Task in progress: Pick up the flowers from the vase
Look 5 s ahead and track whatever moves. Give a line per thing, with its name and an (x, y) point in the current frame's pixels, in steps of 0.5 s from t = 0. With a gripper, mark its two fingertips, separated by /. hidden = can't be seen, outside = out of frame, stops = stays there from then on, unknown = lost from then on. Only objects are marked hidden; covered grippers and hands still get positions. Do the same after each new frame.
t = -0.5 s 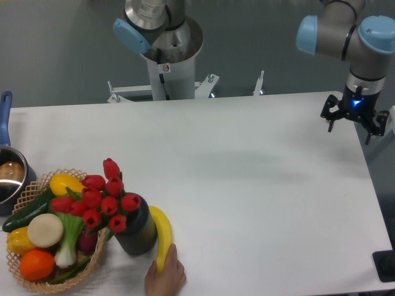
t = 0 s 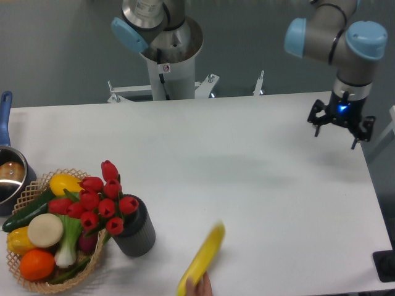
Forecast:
red tulip bouquet: (100, 202) (100, 202) (100, 202) (100, 202) (100, 202) (97, 204) (94, 202) (91, 197) (98, 203) (107, 204) (116, 195)
dark gray ribbed vase: (133, 226) (133, 226) (133, 226) (133, 226) (133, 226) (133, 226) (129, 230) (124, 235) (130, 230) stops
gripper: (354, 145)/(321, 133) (323, 163)/(290, 152) (273, 184)/(240, 166) (196, 189)/(166, 164) (149, 194)/(124, 163) (127, 210)/(106, 177) (113, 218)/(93, 183) (103, 207)/(103, 207) (109, 207)/(109, 207) (117, 208)/(117, 208) (119, 203)/(119, 203)

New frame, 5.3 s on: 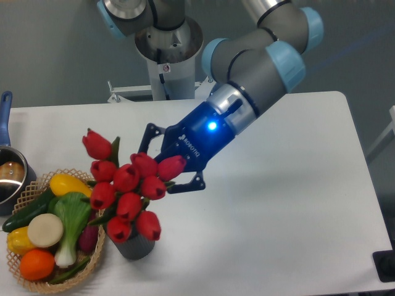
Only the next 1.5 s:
red tulip bouquet: (131, 187) (183, 171) (253, 180) (307, 187)
gripper: (131, 194)/(131, 194) (175, 180)/(175, 180) (248, 188)/(248, 188) (314, 182)/(314, 182)

